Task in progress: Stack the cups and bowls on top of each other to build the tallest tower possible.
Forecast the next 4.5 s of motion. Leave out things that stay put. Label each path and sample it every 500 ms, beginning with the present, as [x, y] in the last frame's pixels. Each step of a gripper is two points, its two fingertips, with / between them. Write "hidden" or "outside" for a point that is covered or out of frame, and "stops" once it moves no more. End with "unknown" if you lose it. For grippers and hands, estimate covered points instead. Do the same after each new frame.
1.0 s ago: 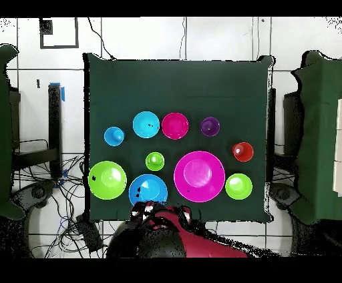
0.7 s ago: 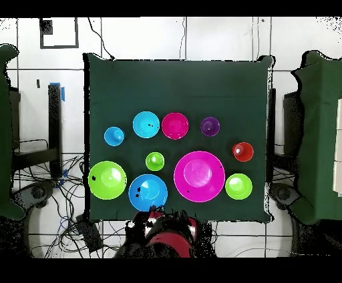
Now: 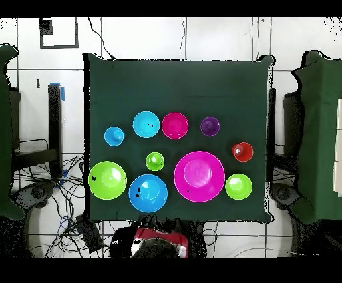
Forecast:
gripper: [156, 215]/[173, 218] [136, 220]/[155, 221] [100, 202]/[121, 203] [96, 194]/[117, 194] [100, 203]/[119, 202] [97, 218]/[115, 218] [74, 231]/[91, 234] [86, 221]/[103, 226] [150, 191]/[165, 196] [171, 188]/[186, 190]

